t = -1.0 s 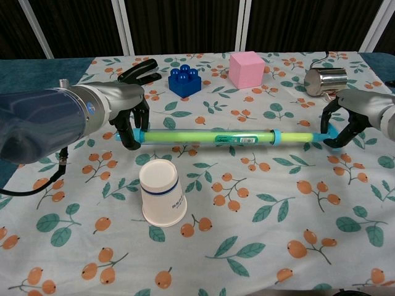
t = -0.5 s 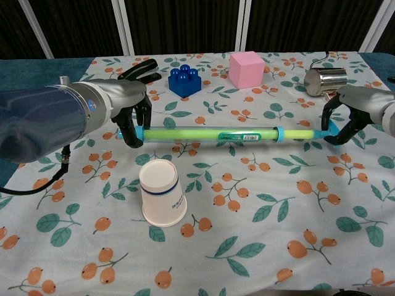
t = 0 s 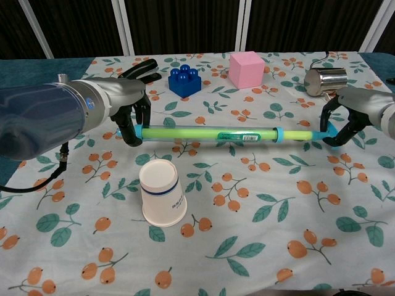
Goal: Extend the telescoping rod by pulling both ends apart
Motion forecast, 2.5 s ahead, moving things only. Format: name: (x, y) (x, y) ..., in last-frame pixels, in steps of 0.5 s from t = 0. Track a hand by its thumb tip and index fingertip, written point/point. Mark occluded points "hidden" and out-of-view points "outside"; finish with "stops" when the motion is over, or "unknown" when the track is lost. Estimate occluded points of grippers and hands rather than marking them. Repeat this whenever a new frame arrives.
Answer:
green and blue telescoping rod: (228, 134) (227, 130) (223, 118) (223, 113) (235, 125) (243, 145)
left robot hand: (138, 143)/(146, 126) (131, 140)/(139, 125) (92, 129)/(101, 115) (66, 128)/(77, 114) (63, 132)/(75, 105) (55, 131)/(73, 72)
right robot hand: (325, 140)/(323, 130) (330, 135)/(328, 126) (359, 123)/(358, 113) (385, 111)/(384, 101) outside outside

